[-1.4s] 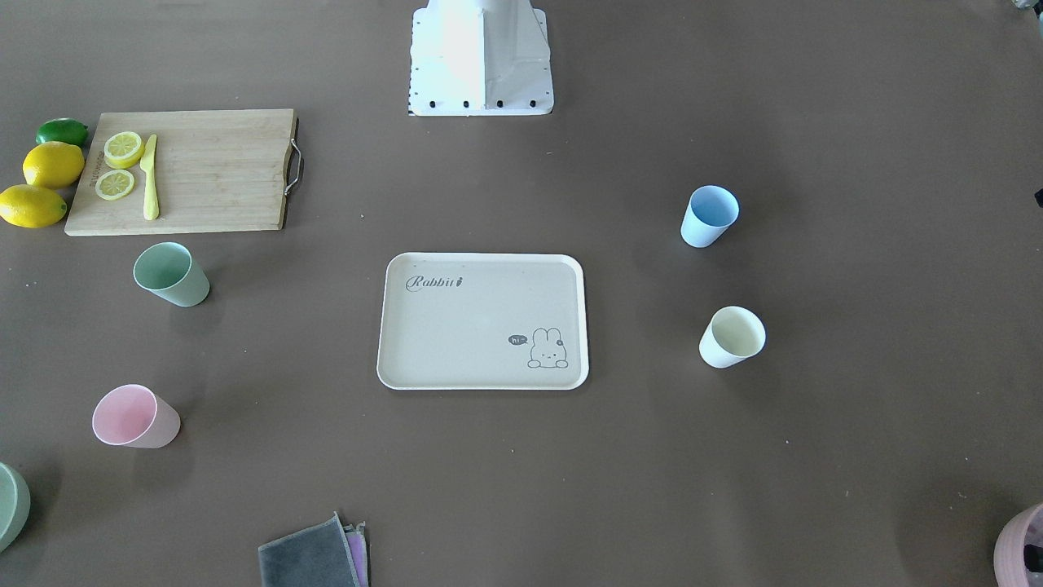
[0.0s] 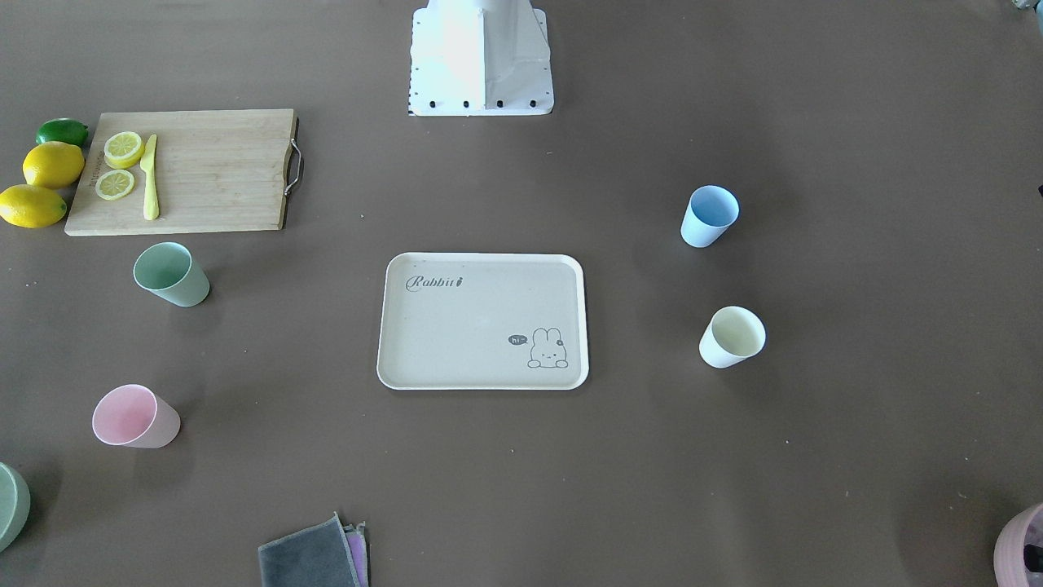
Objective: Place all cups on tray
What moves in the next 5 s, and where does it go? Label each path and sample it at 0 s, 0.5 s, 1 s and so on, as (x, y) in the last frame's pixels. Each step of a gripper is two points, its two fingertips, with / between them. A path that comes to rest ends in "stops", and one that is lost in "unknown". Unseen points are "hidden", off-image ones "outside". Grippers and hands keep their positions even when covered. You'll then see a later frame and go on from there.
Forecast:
green cup: (171, 274) (171, 274) (171, 274) (171, 274) (171, 274) (171, 274) (171, 274) (192, 276) (238, 279) (321, 279) (405, 279)
robot's left gripper: outside outside/(1041, 199) outside/(1040, 199) outside/(1038, 201) outside/(1038, 201) outside/(1038, 203) outside/(1038, 203) outside/(1034, 202) (1021, 222)/(964, 207) (859, 218)/(805, 210) (785, 215)/(733, 209)
robot's right gripper: outside (31, 191)/outside (135, 195)/(82, 229) (159, 201)/(114, 246) (192, 232)/(142, 270) (172, 265)/(115, 294) (169, 267)/(122, 289) (159, 279)/(154, 281) (220, 291)/(218, 292) (345, 282)/(343, 282) (397, 282)/(394, 283)

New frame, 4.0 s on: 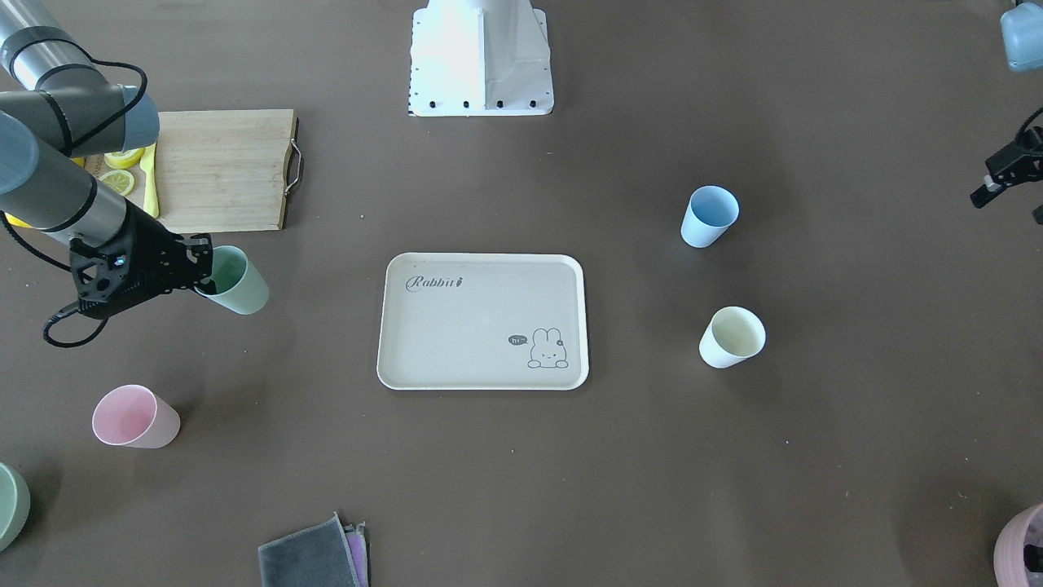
green cup: (233, 279) (316, 279) (400, 279) (423, 282) stops
blue cup: (709, 217) (709, 217) (709, 217) (709, 217) (670, 223) (604, 234) (561, 271) (538, 315) stops
robot's left gripper: (1032, 222)/(974, 206) (868, 218)/(814, 210) (786, 215)/(735, 209) (761, 216)/(714, 210) (725, 220)/(712, 218) (634, 232)/(633, 231) (571, 273)/(570, 273) (568, 316)/(554, 314) (593, 318)/(540, 310) (686, 300)/(626, 289) (794, 339)/(732, 325)
robot's right gripper: (213, 291)/(211, 291) (338, 283)/(336, 283) (396, 281)/(393, 282) (412, 286)/(385, 294) (358, 305)/(305, 317) (136, 354)/(80, 365) (45, 393)/outside (78, 403)/(18, 413) (125, 402)/(68, 413) (137, 408)/(96, 416) (147, 410)/(145, 411)

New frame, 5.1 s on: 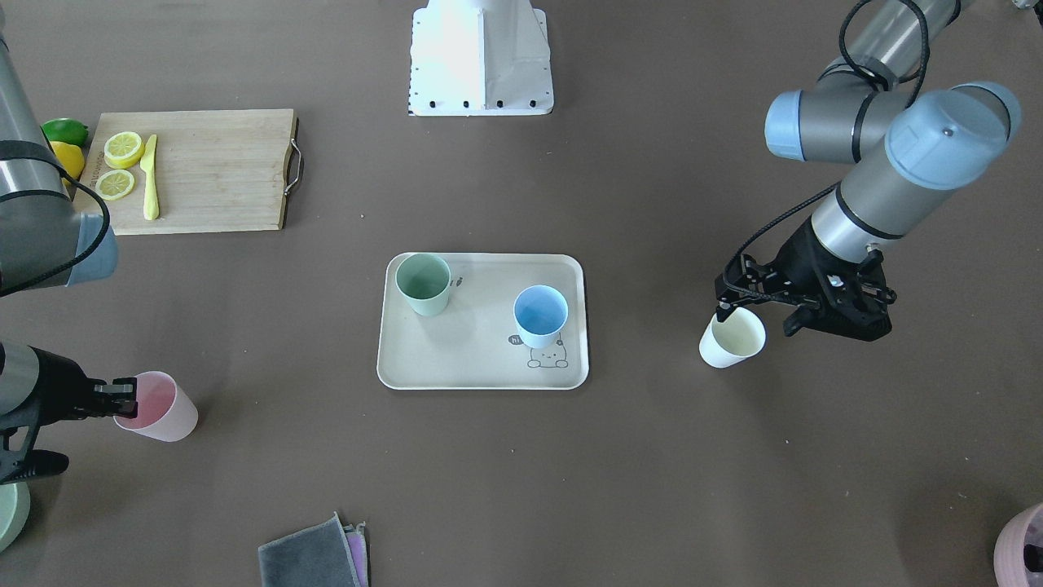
pink cup: (155, 406) (270, 374) (355, 351) (371, 347) (388, 344) (401, 341) stops
cream cup: (732, 336) (732, 336) (716, 329) (662, 307) (609, 284) (565, 266) (561, 266) stops
robot's left gripper: (799, 342)/(738, 329) (787, 338)/(734, 326) (756, 337)/(738, 333) (700, 339)/(699, 339) (630, 296)/(629, 296) (584, 267)/(583, 267) (594, 261)/(564, 257) (715, 265)/(653, 252) (899, 274)/(832, 256) (1023, 255)/(955, 238) (1032, 246)/(966, 231)
robot's right gripper: (164, 408)/(162, 409) (279, 379)/(276, 379) (342, 351)/(340, 351) (369, 338)/(367, 339) (388, 330)/(367, 336) (399, 328)/(340, 342) (372, 339)/(310, 352) (249, 352)/(185, 364) (32, 339)/outside outside outside

